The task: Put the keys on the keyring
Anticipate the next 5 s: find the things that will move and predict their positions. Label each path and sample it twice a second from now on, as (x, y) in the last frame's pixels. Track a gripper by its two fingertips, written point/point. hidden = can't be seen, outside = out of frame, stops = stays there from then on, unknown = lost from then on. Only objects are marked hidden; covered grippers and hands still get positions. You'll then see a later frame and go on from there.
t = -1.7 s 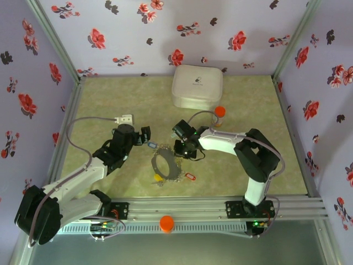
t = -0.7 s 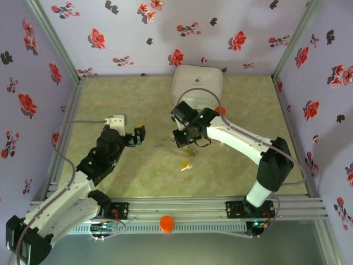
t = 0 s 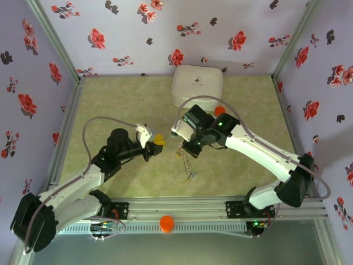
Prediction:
large metal keyring plate with small rings: (186, 161) (181, 165) (179, 168) (178, 167) (177, 166) (179, 165) (180, 165) (177, 167) (175, 170) (175, 167) (175, 166)
key with blue tag: (192, 176) (182, 183) (178, 190) (176, 190) (174, 190) (179, 189) (186, 189) (179, 190) (166, 191) (174, 189) (175, 190)
key with red tag: (181, 146) hidden hidden hidden (178, 151) (178, 151) (175, 151) hidden hidden (173, 152) hidden
key with yellow tag: (179, 154) (177, 158) (175, 162) (175, 162) (175, 161) (178, 159) (177, 159) (175, 161) stops
robot's left gripper: (163, 138)/(166, 143) (175, 152)/(176, 157) (177, 159)/(177, 161) (177, 161)/(177, 161) (178, 159)/(178, 159) (178, 156)/(178, 159) (176, 155)/(176, 161) (176, 159)/(176, 163) (176, 162)/(176, 162) (176, 160)/(176, 160) (176, 159)/(176, 159)
robot's right gripper: (185, 148)/(185, 148) (180, 155)/(180, 155) (177, 158)/(178, 158) (175, 160)/(177, 154) (180, 159)/(181, 153) (179, 156)/(179, 156) (179, 156)/(179, 156) (178, 160)/(178, 160) (181, 163)/(181, 157) (178, 161)/(178, 157) (178, 159)/(178, 159)

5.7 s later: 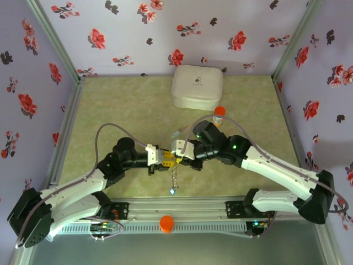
large metal keyring plate with small rings: (175, 168) (176, 168) (176, 167) (178, 166) (178, 167) (178, 167) (178, 168) (177, 170) (175, 168) (164, 154) (151, 145)
key with blue tag: (173, 191) (176, 193) (174, 192) (186, 188) (178, 190) (179, 191) (183, 192) (180, 193) (175, 192) (173, 174) (167, 156)
key with yellow tag: (174, 162) (174, 163) (179, 161) (174, 160) (175, 161) (176, 161) (174, 162) (174, 164) (176, 162) (161, 150) hidden
robot's left gripper: (175, 158)/(176, 163) (176, 162)/(176, 162) (176, 160)/(176, 160) (177, 160)/(177, 160) (177, 160)/(177, 160) (177, 160)/(177, 160) (176, 159)/(177, 163) (177, 162)/(177, 164) (176, 162)/(176, 162) (163, 147)/(163, 147) (151, 140)/(151, 140)
robot's right gripper: (177, 160)/(177, 160) (179, 164)/(179, 156) (182, 163)/(183, 156) (181, 163)/(182, 156) (180, 163)/(180, 158) (178, 160)/(178, 160) (179, 163)/(179, 163) (178, 164)/(178, 164) (184, 164)/(185, 156) (189, 141)/(195, 137) (181, 133)/(190, 131)

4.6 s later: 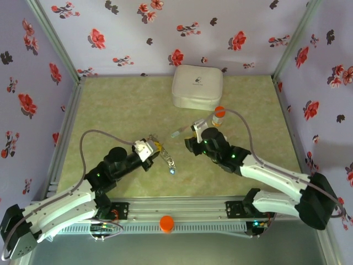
large metal keyring plate with small rings: (162, 151) (148, 144) (138, 141) (146, 144) (155, 150) (165, 157) (165, 158) stops
key with blue tag: (172, 171) (166, 153) (158, 150) (166, 152) (172, 163) (178, 174) (172, 179) (172, 180) (177, 176) (178, 177) (174, 180)
key with pale green tag: (179, 132) (179, 132) (178, 133) (178, 136) (180, 143) (182, 150) (187, 160) (191, 171) (189, 171) (188, 168) (187, 159)
robot's left gripper: (161, 146)/(161, 146) (146, 139)/(146, 139) (135, 135)/(135, 135) (138, 136)/(138, 136) (146, 137)/(146, 137) (161, 149)/(161, 149) (165, 152)/(165, 152) stops
robot's right gripper: (187, 138)/(194, 135) (180, 132)/(189, 131) (178, 131)/(184, 130) (182, 129)/(182, 129) (187, 137)/(187, 137) (184, 145)/(184, 145) (185, 151)/(186, 151) (190, 165)/(190, 165) (186, 165)/(188, 164) (188, 166)/(189, 165) (188, 156)/(188, 156)

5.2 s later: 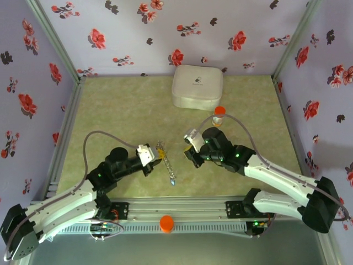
large metal keyring plate with small rings: (167, 160) (168, 161) (170, 161) (171, 160) (169, 157) (166, 152) (167, 153) (171, 160) (172, 161) (174, 163) (174, 164)
key with blue tag: (173, 182) (175, 182) (178, 182) (178, 182) (177, 177) (174, 173) (172, 176) (175, 181) (177, 184) (178, 186) (177, 187)
key with red tag: (158, 148) hidden hidden hidden hidden (157, 138) (159, 139) (162, 146) (164, 147) (167, 148) (170, 149)
key with yellow tag: (161, 153) (163, 154) (165, 155) (166, 154) (164, 150) (162, 146) (162, 146) (166, 151) (168, 154) (170, 156) (172, 158)
key with pale green tag: (186, 156) (181, 156) (176, 156) (173, 155) (171, 153) (169, 151) (169, 152) (170, 155) (172, 157) (175, 159) (177, 160)
robot's left gripper: (165, 153)/(165, 153) (168, 155)/(168, 155) (169, 155)/(169, 155) (169, 154)/(169, 154) (167, 149)/(167, 149) (165, 147)/(165, 147) (166, 146)/(166, 146) (171, 152)/(171, 152) (174, 156)/(174, 156) stops
robot's right gripper: (185, 151)/(185, 151) (174, 154)/(174, 154) (172, 154)/(172, 154) (173, 152)/(173, 152) (171, 146)/(171, 146) (169, 146)/(169, 146) (170, 149)/(174, 146) (177, 154)/(179, 148) (180, 157)/(180, 154) (179, 157)/(179, 157) (179, 159)/(180, 152)

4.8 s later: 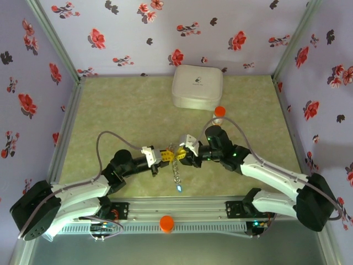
key with blue tag: (179, 188) (173, 187) (179, 186) (189, 185) (177, 187) (177, 189) (179, 188) (178, 187) stops
key with red tag: (168, 149) (172, 149) (172, 149) (168, 149) (176, 149) (170, 151) (169, 151) hidden (174, 150) stops

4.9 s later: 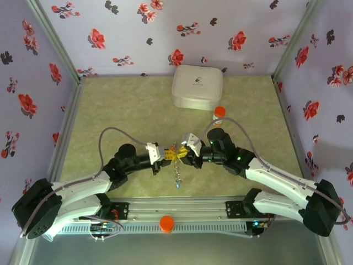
key with blue tag: (178, 185) (176, 185) (178, 190) (178, 188) (184, 185) (185, 184) (183, 183) (183, 185) (184, 186) (187, 182) (189, 180)

